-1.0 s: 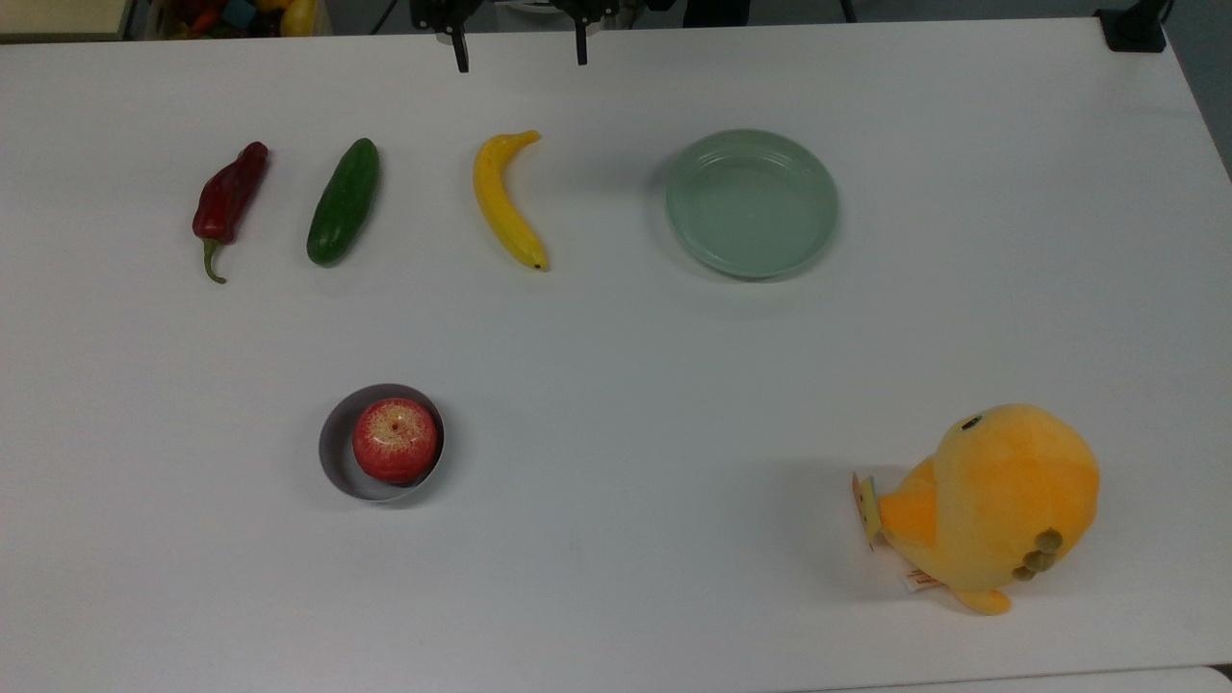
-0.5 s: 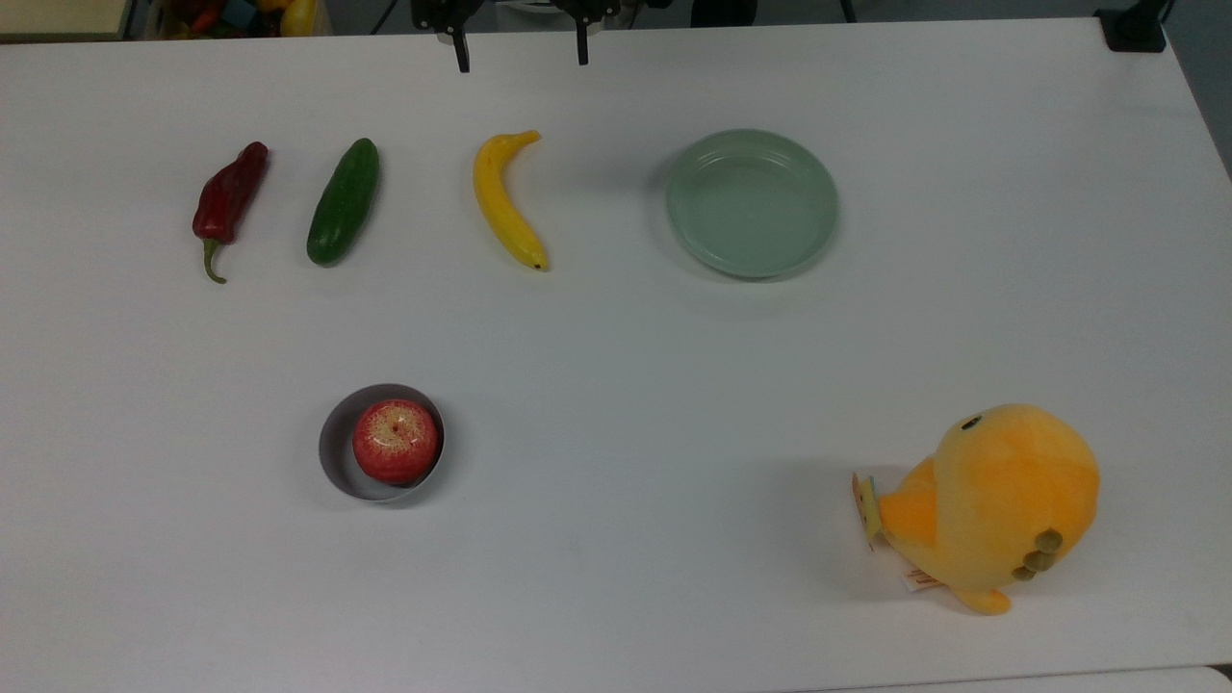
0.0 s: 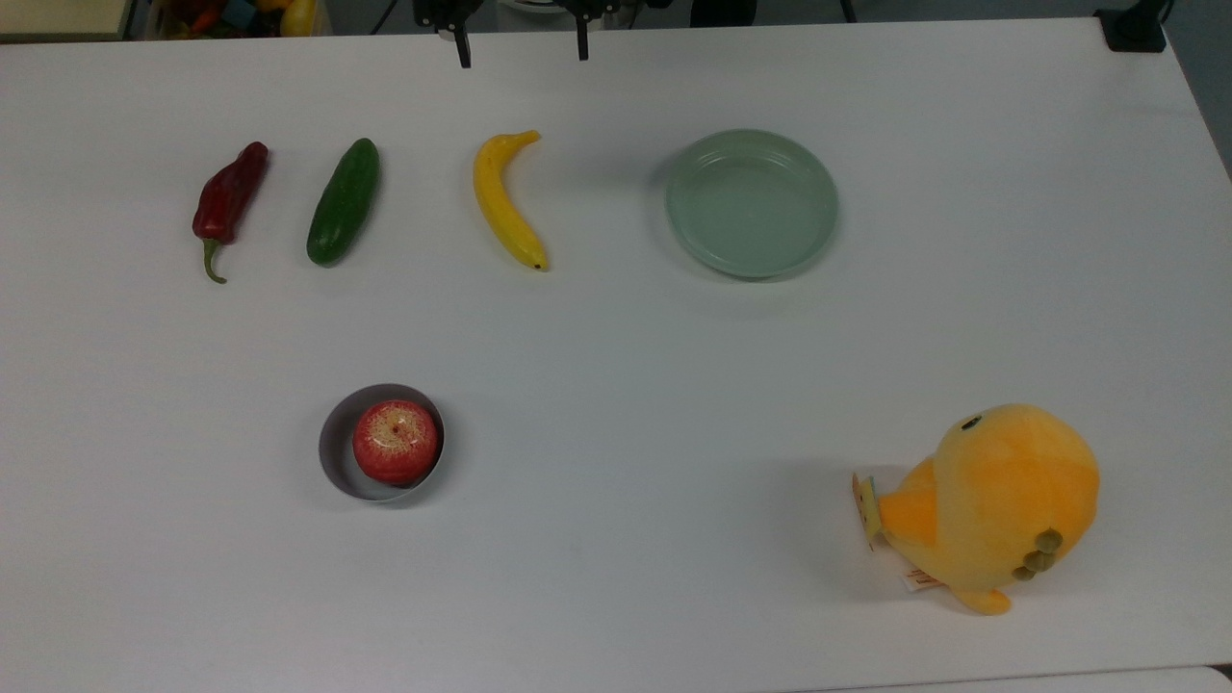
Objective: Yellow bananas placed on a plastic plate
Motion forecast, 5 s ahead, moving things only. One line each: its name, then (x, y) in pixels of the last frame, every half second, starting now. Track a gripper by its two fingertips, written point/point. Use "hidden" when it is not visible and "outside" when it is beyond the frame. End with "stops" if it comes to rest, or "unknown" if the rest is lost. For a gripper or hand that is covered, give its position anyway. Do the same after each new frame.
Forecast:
yellow banana: (500, 198) (500, 198) (500, 198) (500, 198) (500, 198) (500, 198) (494, 199) (479, 198) (482, 166) (518, 108) (606, 83)
black two-finger gripper: (466, 67)/(583, 60) (487, 67)/(592, 57) (497, 76)/(592, 66) (487, 100)/(575, 90) (459, 139)/(546, 132) (430, 178)/(515, 169) (435, 199)/(502, 191) (454, 198)/(487, 193) (456, 168)/(490, 162) (490, 109)/(527, 104) (572, 83)/(610, 79)

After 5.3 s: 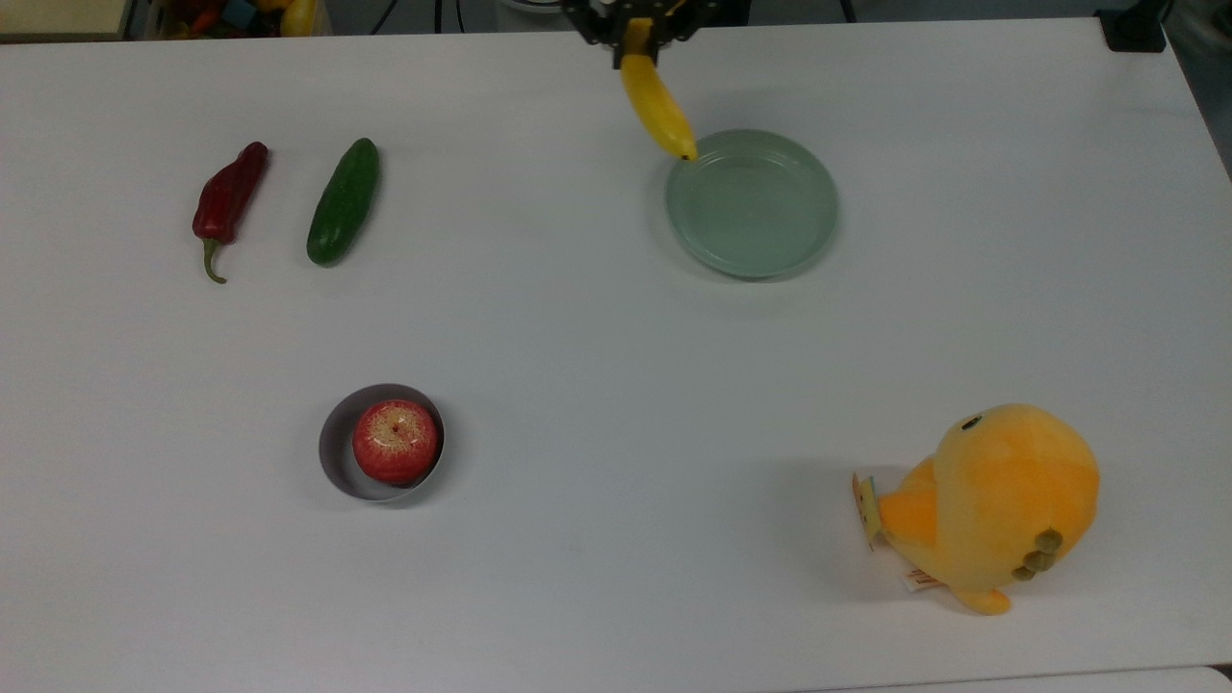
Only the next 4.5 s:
yellow banana: (653, 69) (715, 125) (742, 187) (746, 201) stops
black two-finger gripper: (616, 69)/(654, 65) (683, 117)/(720, 120) (714, 176)/(748, 180) (712, 187)/(760, 194) (692, 167)/(774, 180) (632, 79)/(732, 97) outside outside (421, 17)/(549, 7) (431, 48)/(556, 33)

